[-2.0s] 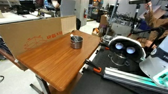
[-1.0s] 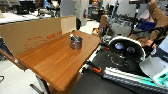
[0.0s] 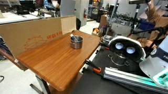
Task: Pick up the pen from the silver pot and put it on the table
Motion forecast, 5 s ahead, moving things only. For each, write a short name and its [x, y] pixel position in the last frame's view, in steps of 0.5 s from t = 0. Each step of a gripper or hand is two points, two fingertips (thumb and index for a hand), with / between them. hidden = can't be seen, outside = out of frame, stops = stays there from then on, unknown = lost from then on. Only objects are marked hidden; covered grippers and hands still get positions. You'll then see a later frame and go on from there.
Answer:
hand on the left: [149, 2]/[147, 3] [149, 2]/[147, 4] [146, 3]/[144, 5] [143, 4]/[140, 6] [138, 4]/[136, 6] [124, 4]/[121, 6] [118, 3]/[116, 6] [119, 3]/[116, 6] [123, 3]/[121, 6] [132, 3]/[130, 5] [141, 2]/[139, 4]
hand on the right: [147, 41]/[145, 43] [147, 41]/[145, 43] [146, 41]/[145, 43] [146, 41]/[145, 43] [146, 41]/[144, 43] [143, 41]/[142, 43] [142, 41]/[141, 43] [142, 41]/[141, 43] [143, 41]/[142, 43] [145, 41]/[143, 44] [146, 42]/[144, 44]

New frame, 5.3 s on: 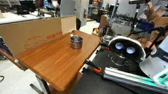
hand on the left: [146, 2]/[144, 4] [146, 2]/[143, 4] [145, 2]/[143, 4] [145, 3]/[143, 4] [144, 4]/[141, 6] [140, 8]/[138, 10] [137, 12]/[134, 15] [134, 17]/[132, 19] [134, 22]/[131, 24] [134, 26]/[131, 28] [134, 28]/[131, 30]
gripper: outside outside outside outside outside outside [100, 3]/[96, 2] [90, 9]/[85, 10] [83, 17]/[77, 19] [79, 23]/[74, 26] [78, 29]/[72, 32]

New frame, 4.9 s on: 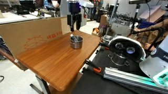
white marker pen with black cap: [76, 40] [76, 40] [76, 40] [76, 40] [75, 38] [75, 33] [78, 29] [82, 25] [84, 24] [83, 29] [83, 34]
hand on the left: [134, 28]/[132, 30] [133, 29]/[130, 31] [133, 30]/[130, 32] [133, 30]/[130, 31] [133, 26]/[130, 28] [133, 21]/[130, 23] [130, 23]/[127, 25] [127, 26]/[124, 28] [125, 29]/[123, 31] [125, 33]/[123, 35] [126, 36]/[124, 37]
gripper: [78, 28]/[73, 31] [76, 32]/[70, 35] [74, 34]/[69, 37] [72, 36]/[70, 37] [71, 36]/[70, 36] [70, 27]/[69, 28] [76, 17]/[74, 17] [80, 15]/[78, 16] [80, 20]/[79, 20] [79, 26]/[78, 27] [79, 31]/[78, 32]

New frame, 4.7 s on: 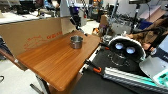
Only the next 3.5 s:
white marker pen with black cap: [83, 31] [83, 36] stops
hand on the left: [126, 35]/[123, 37] [127, 36]/[124, 38] [127, 36]/[124, 38] [127, 36]/[125, 37] [128, 33]/[126, 35] [130, 29]/[128, 31] [133, 26]/[130, 28] [132, 30]/[130, 32]
gripper: [79, 28]/[77, 29] [79, 33]/[78, 34] [79, 33]/[77, 34] [79, 31]/[75, 33] [79, 29]/[74, 32] [76, 23]/[70, 25] [78, 16]/[72, 18] [78, 16]/[73, 18]

